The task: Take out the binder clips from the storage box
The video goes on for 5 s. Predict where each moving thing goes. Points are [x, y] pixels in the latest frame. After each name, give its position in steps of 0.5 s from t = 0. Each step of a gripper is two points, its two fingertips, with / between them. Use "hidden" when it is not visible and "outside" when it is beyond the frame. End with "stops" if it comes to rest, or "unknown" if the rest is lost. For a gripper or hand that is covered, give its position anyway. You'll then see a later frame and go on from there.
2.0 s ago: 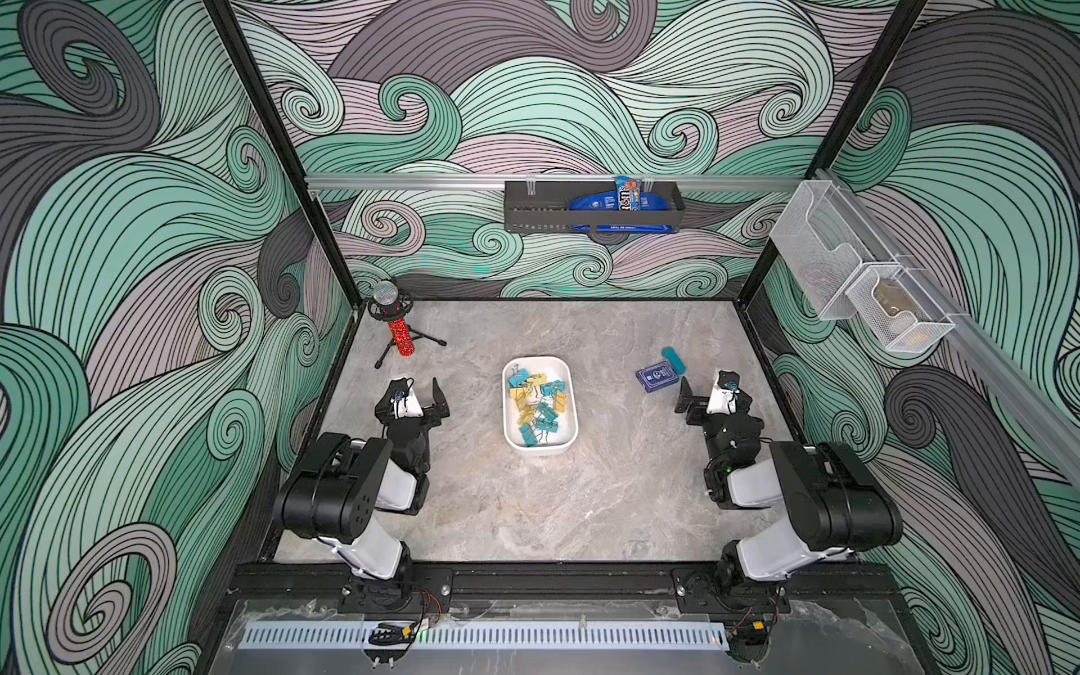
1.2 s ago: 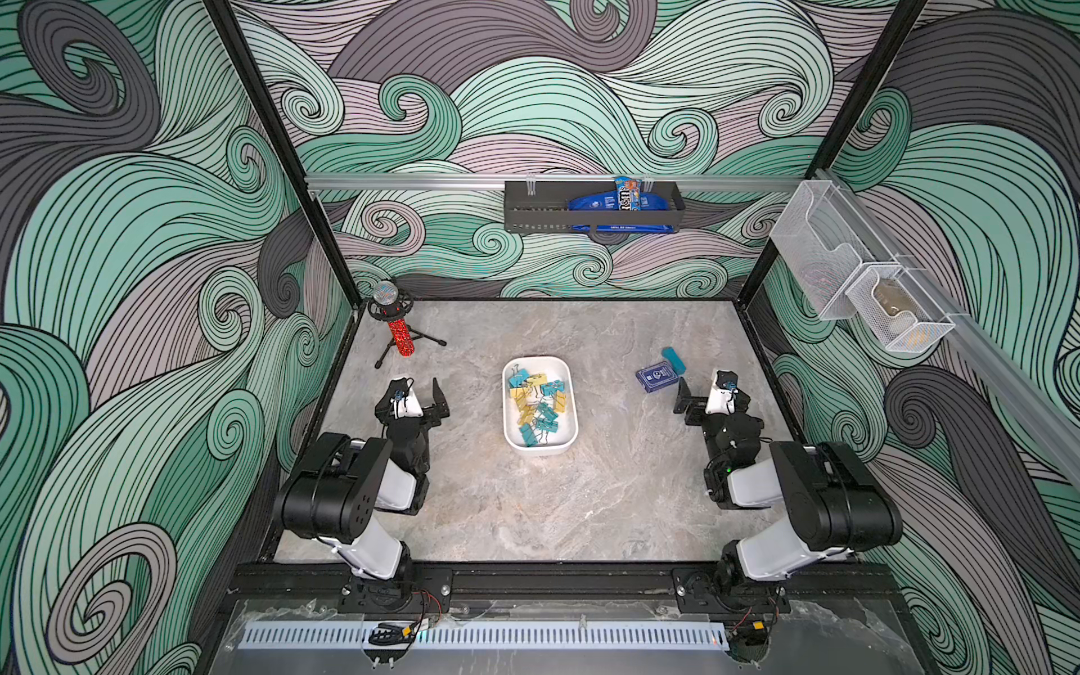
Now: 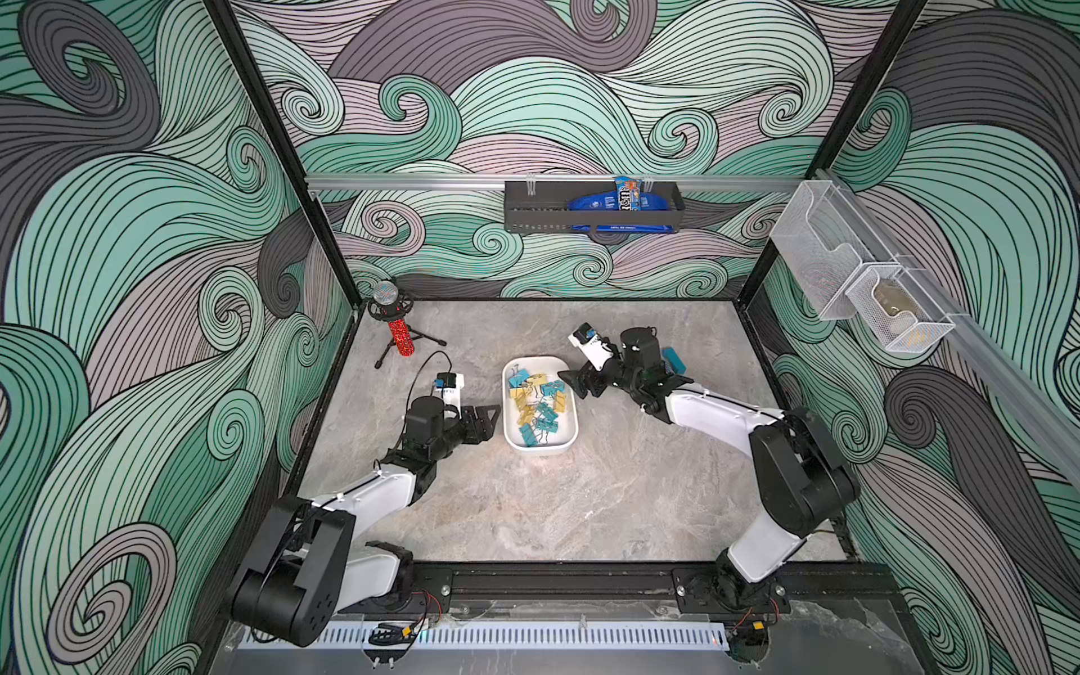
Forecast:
white storage box: [540, 403] [540, 403] [540, 403] [538, 410] [529, 416] [520, 423] stops
yellow binder clip: [537, 383] [537, 383] [537, 383] [538, 390] [534, 395] [530, 401] [528, 403] [528, 403] [528, 403] [529, 393] [553, 386]
teal binder clip: [552, 388] [552, 388] hidden hidden hidden [540, 415] stops
yellow binder clip: [560, 402] [560, 402] [560, 402] [562, 410] [554, 419] [546, 428] stops
robot's left gripper: [473, 408]/[498, 408] [488, 427]/[512, 427] [504, 424]/[519, 424] [501, 422]/[509, 422] [474, 437]/[483, 436] [460, 435]/[477, 432] [474, 430]/[492, 429] stops
robot's right gripper: [559, 373]/[581, 349] [539, 388]/[555, 363] [535, 388]/[547, 364] [532, 384]/[542, 362] [529, 397]/[537, 373] [523, 400]/[530, 378] [524, 408]/[530, 390] [525, 401]/[528, 392] [525, 395]/[525, 394] [530, 388]/[530, 388] [549, 375]/[549, 375]

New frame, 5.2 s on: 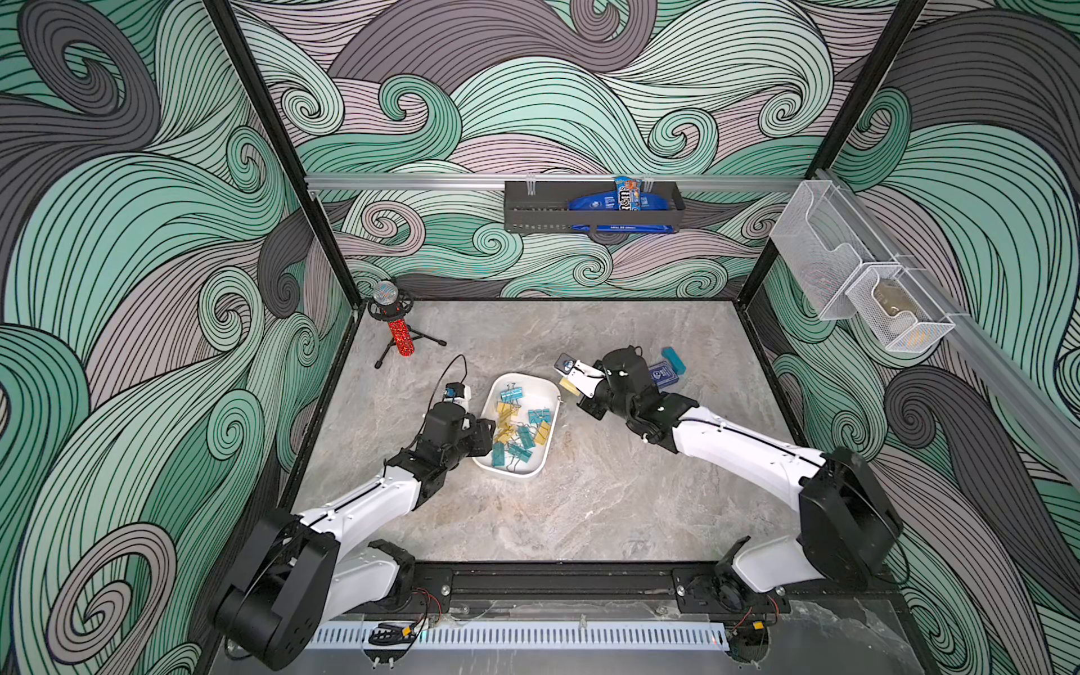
yellow binder clip: [569, 386] [577, 396] [581, 406] [581, 412] [578, 415] [582, 417] [582, 417] hidden hidden hidden hidden
robot's right gripper: [574, 378]/[574, 377] [594, 391]/[595, 390] [590, 400]/[591, 400] [585, 406]/[586, 405] [582, 409]/[582, 408] [575, 418]/[583, 405] [572, 409]/[584, 390] [550, 401]/[561, 381] [533, 417]/[539, 400] stops

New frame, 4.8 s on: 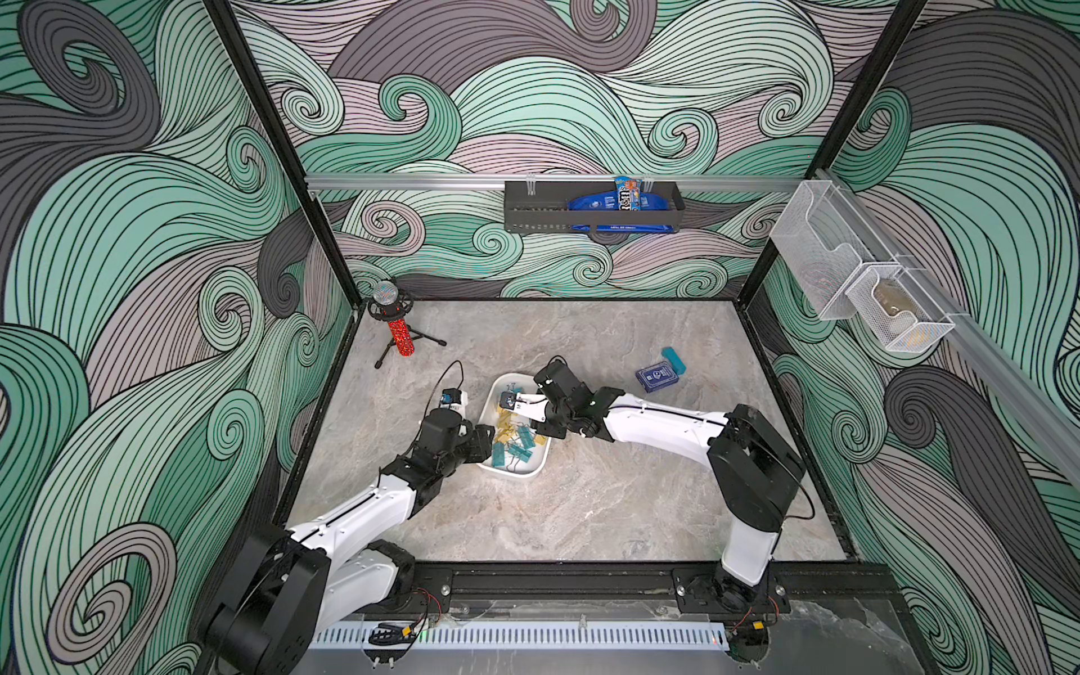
teal binder clip: hidden hidden hidden hidden hidden hidden hidden [535, 390] [528, 383] [529, 374] [530, 366]
yellow binder clip: [542, 437] [542, 437] [543, 437] [543, 436] [539, 430] [532, 415] [537, 405] [530, 410] [523, 407] [523, 397] [523, 390]
robot's left gripper: [471, 432]/[493, 430] [472, 432]/[494, 430] [472, 434]/[494, 432] [471, 436]/[493, 434] [470, 436]/[492, 434] [470, 436]/[492, 434] [470, 436]/[492, 434] [471, 437]/[492, 435] [473, 439]/[494, 437] [476, 416]/[499, 418] [490, 421]/[511, 421]
robot's right gripper: [534, 418]/[537, 401] [538, 422]/[541, 406] [541, 418]/[542, 408] [539, 412]/[539, 411] [536, 403]/[536, 402] [540, 385]/[540, 384] [547, 380]/[547, 380] [546, 388]/[546, 388] [541, 387]/[542, 387] [541, 366]/[542, 366] [544, 368]/[545, 367]

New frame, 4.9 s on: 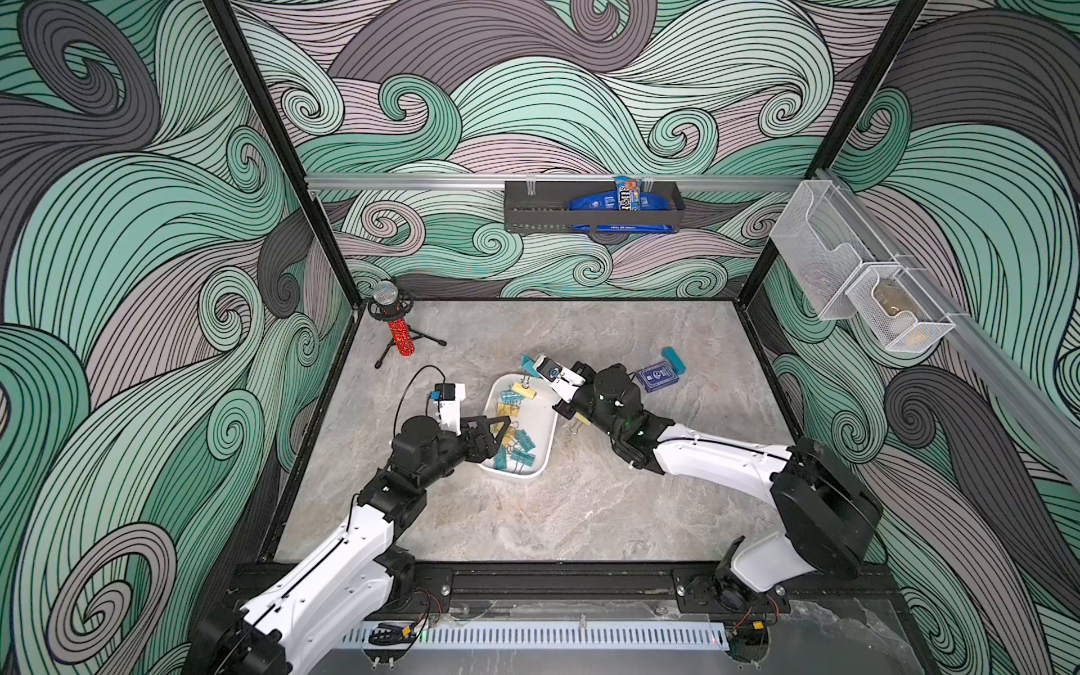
teal binder clip: [530, 366] [530, 366] [529, 369] [528, 372] [526, 376] [526, 381] [530, 379] [535, 375] [544, 370] [578, 373] hidden
yellow binder clip: [523, 390] [523, 390] [522, 393] [522, 397] [521, 402] [523, 400] [525, 400] [528, 401] [529, 403] [520, 410] [516, 412]
robot's left gripper: [487, 419]/[509, 420] [496, 419]/[513, 416] [504, 416]/[518, 412] [511, 416]/[521, 411] [513, 414]/[521, 410] [517, 412]/[519, 410] [519, 413]/[520, 412] [522, 411]/[523, 411] [522, 416]/[522, 415] [513, 422]/[514, 422] [510, 423]/[511, 423]
robot's right gripper: [544, 368]/[545, 367] [543, 369]/[544, 368] [544, 375]/[544, 374] [543, 374]/[543, 373] [541, 379]/[542, 379] [541, 382]/[542, 382] [545, 384]/[545, 383] [552, 384]/[552, 383] [555, 379]/[555, 379] [601, 367]/[601, 367] [607, 393]/[608, 393]

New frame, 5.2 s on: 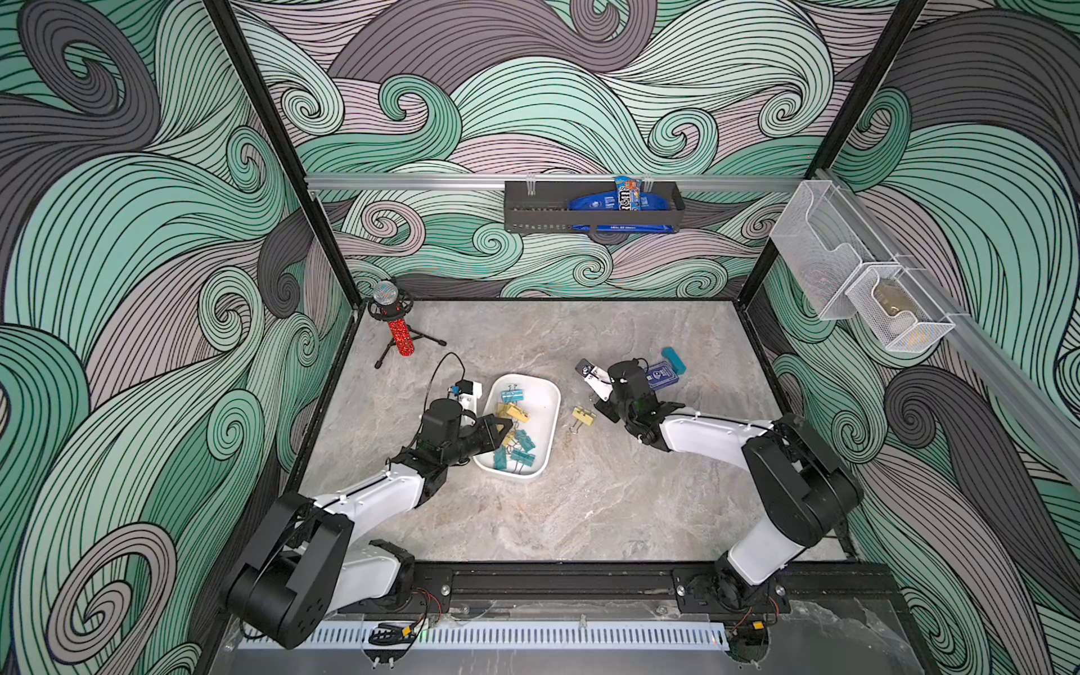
yellow binder clip: [516, 412] [518, 412] [520, 411] [522, 409] [524, 409] [526, 411] [527, 414] [528, 417] [533, 431] hidden hidden
robot's left gripper: [510, 423]/[511, 423] [513, 423]/[514, 423] [514, 423]/[515, 423] [514, 423]/[515, 423] [517, 420]/[518, 420] [519, 420]/[520, 420] [520, 420]/[521, 419] [521, 420]/[522, 420] [511, 423]/[525, 419] [496, 418]/[513, 413] [482, 415]/[499, 410]
robot's right gripper: [606, 383]/[606, 382] [601, 381]/[601, 381] [593, 383]/[595, 379] [590, 384]/[600, 369] [568, 382]/[578, 365] [538, 422]/[545, 405] [531, 426]/[536, 413] [529, 418]/[533, 408] [529, 412]/[529, 411] [529, 419]/[532, 411] [522, 425]/[527, 415]

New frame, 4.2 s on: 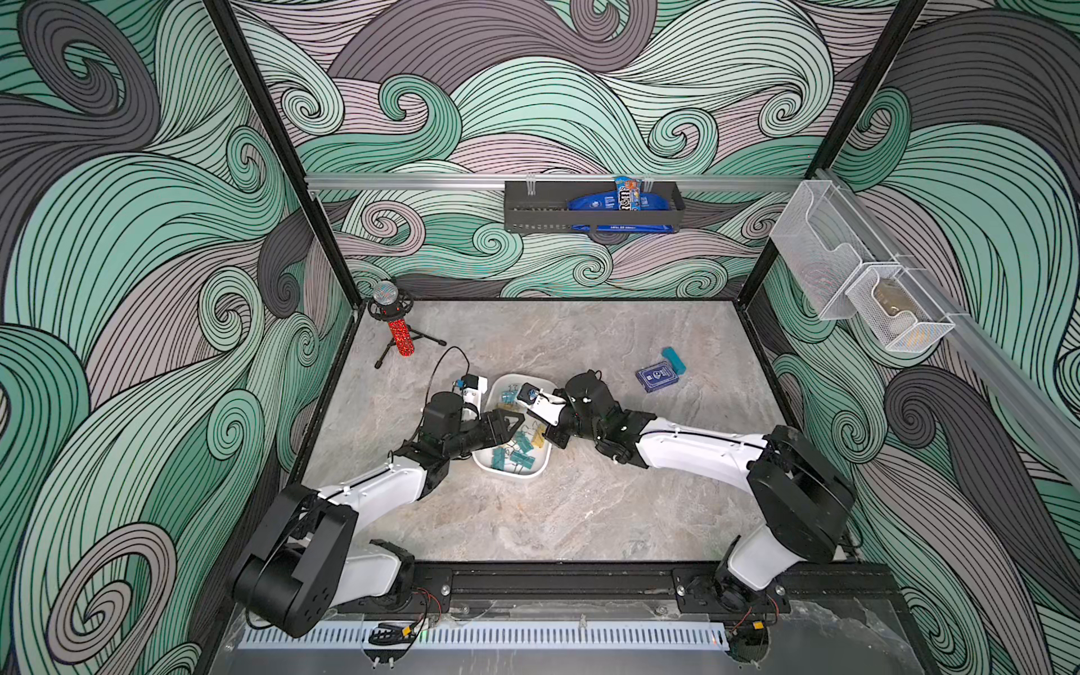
robot's left gripper: [509, 422]/[523, 418] [484, 412]/[501, 408] [482, 416]/[499, 412] stops
robot's right gripper: [529, 412]/[529, 412] [524, 419]/[529, 408] [525, 429]/[530, 418] [531, 430]/[535, 420] [531, 428]/[534, 421] [525, 421]/[525, 420] [527, 426]/[530, 418] [530, 429]/[532, 422] [532, 422]/[532, 422] [533, 410]/[534, 409] [588, 366]/[588, 366]

